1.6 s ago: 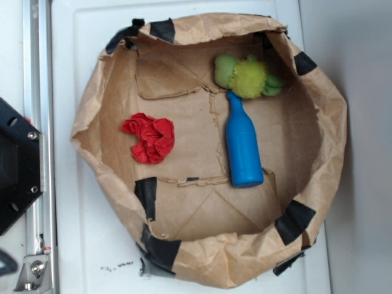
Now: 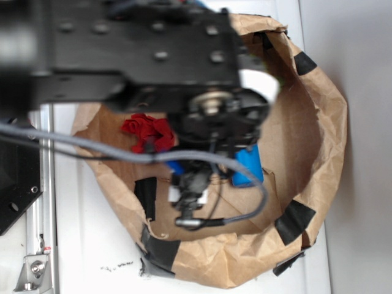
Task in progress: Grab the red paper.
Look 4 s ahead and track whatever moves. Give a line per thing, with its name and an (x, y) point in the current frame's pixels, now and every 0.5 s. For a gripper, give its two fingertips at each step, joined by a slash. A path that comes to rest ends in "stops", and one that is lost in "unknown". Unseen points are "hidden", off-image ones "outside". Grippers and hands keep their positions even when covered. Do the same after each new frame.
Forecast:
crumpled red paper: (149, 138) hidden (149, 138) (149, 138) (149, 138) (153, 142) (159, 147) (206, 141) (252, 135)
black robot gripper: (191, 187)/(214, 92) (159, 184)/(179, 94) (152, 178)/(169, 100) (147, 175)/(162, 102) (144, 173)/(158, 105) (145, 167)/(155, 114) (147, 158)/(153, 127) (187, 156)/(195, 122) (228, 153)/(238, 118)

